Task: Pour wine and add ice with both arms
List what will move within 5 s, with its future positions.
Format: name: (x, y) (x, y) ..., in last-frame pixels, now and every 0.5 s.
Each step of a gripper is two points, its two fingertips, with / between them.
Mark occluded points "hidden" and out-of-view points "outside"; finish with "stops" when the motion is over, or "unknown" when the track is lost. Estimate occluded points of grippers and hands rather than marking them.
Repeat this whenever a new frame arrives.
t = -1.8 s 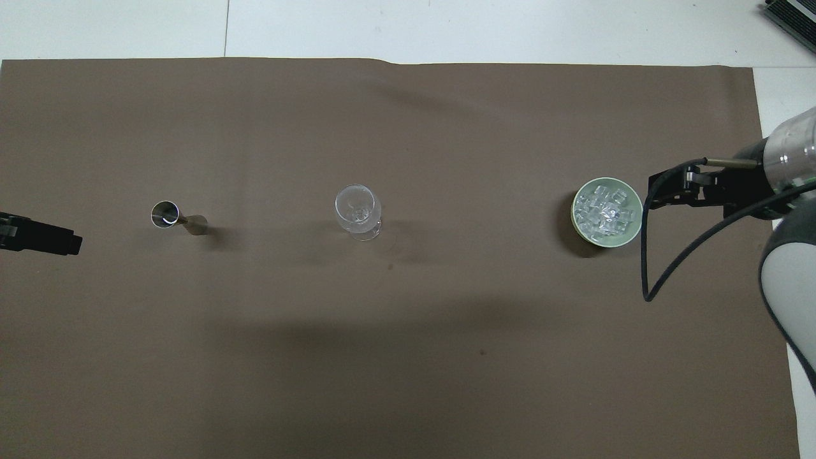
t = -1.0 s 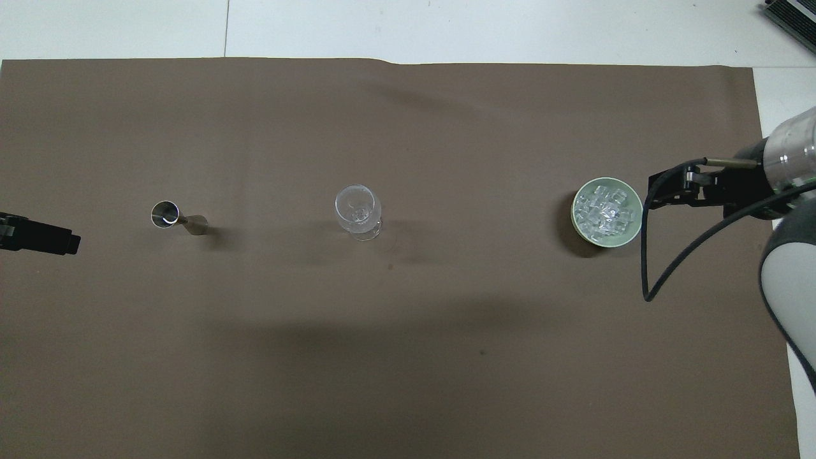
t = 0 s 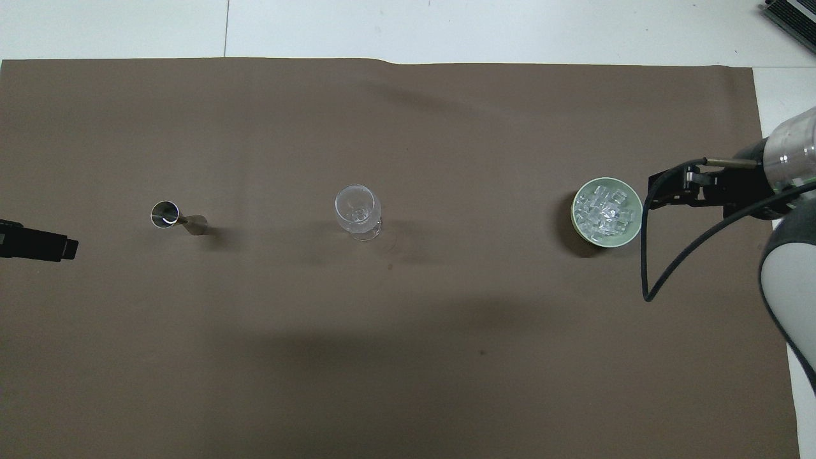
robot's left gripper: (69, 245)/outside (80, 246)/(11, 235) (87, 249)/(20, 238) (83, 241)/(14, 230) (90, 229)/(26, 231) (81, 226)/(21, 235) (103, 214)/(55, 245) (96, 207)/(68, 253) (112, 190)/(100, 241) (116, 190)/(115, 237) (135, 193)/(139, 238)

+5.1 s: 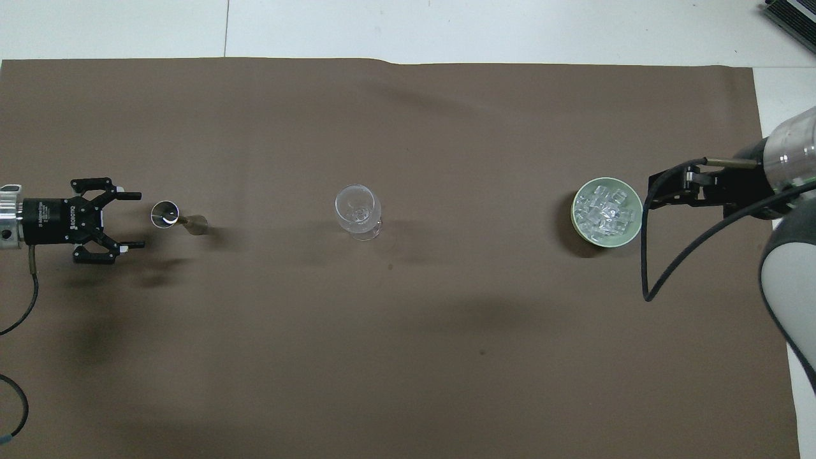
robot's left gripper: (138, 193)/(141, 237) (148, 192)/(154, 238) (156, 194)/(164, 239) (168, 196)/(177, 240) (171, 196)/(180, 240) (173, 189)/(184, 233) (175, 189)/(186, 232) (177, 190)/(188, 233) (179, 191)/(189, 230) (181, 193)/(190, 226) (182, 195)/(189, 223)

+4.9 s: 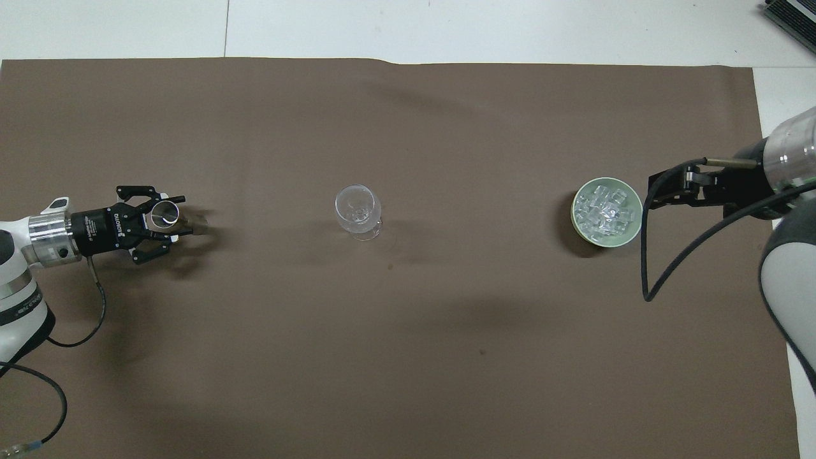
steel jigger: (179, 218) (177, 214) (177, 214) (173, 204) (187, 188) (213, 176) (251, 172) (288, 176) (314, 179) (316, 180) (320, 182)
robot's left gripper: (181, 195)/(189, 224) (186, 203)/(189, 214) (186, 203)/(189, 214) (183, 196)/(186, 207) (199, 176)/(202, 188) (226, 167)/(228, 180) (259, 165)/(261, 178) (295, 170)/(298, 184) (319, 172)/(323, 186) stops

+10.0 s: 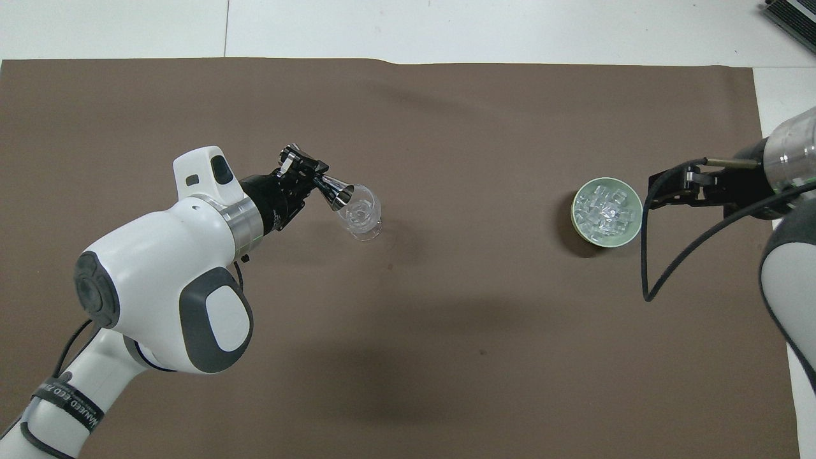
steel jigger: (320, 179) (321, 177) (322, 176) (325, 175) (325, 175) (326, 176) (327, 184) (303, 208) (249, 220) (186, 228) (195, 225)
robot's left gripper: (322, 159)/(318, 170) (323, 155)/(319, 166) (328, 156)/(323, 167) (328, 157)/(323, 167) (329, 158)/(324, 168) (329, 157)/(324, 167) (331, 167)/(327, 178) (312, 188)/(306, 199) (267, 203)/(260, 215) (199, 215)/(194, 228) (209, 215)/(205, 227)

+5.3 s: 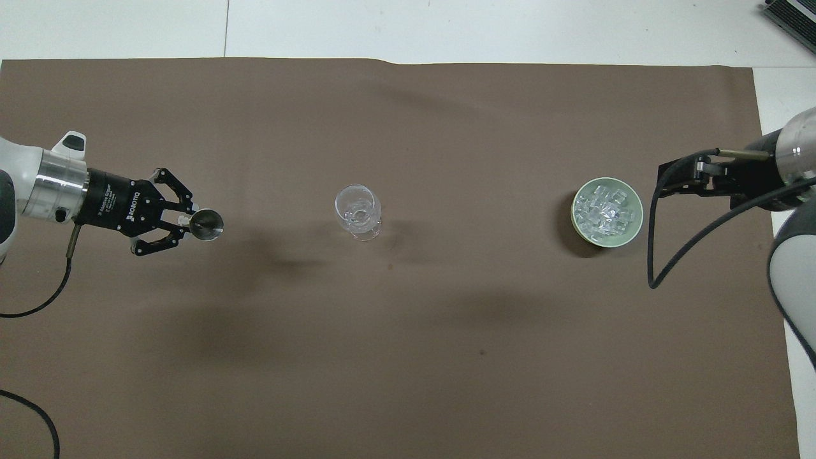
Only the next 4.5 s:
steel jigger: (200, 223) (179, 216) (175, 209) (171, 212) (174, 217) (177, 219) (179, 219) (184, 221) (186, 222) (179, 228)
robot's left gripper: (208, 212)/(205, 224) (189, 210)/(188, 222) (183, 201)/(185, 212) (182, 201)/(185, 211) (186, 207)/(189, 217) (187, 210)/(191, 220) (192, 209)/(196, 219) (195, 211)/(199, 220) (195, 210)/(200, 222) (193, 208)/(202, 231)
robot's right gripper: (730, 200)/(660, 189) (730, 200)/(660, 190) (730, 200)/(660, 190) (731, 201)/(661, 190) (728, 202)/(659, 192) (720, 207)/(657, 200) (680, 219)/(625, 218) (660, 224)/(609, 223) (642, 229)/(595, 230) (643, 222)/(596, 224)

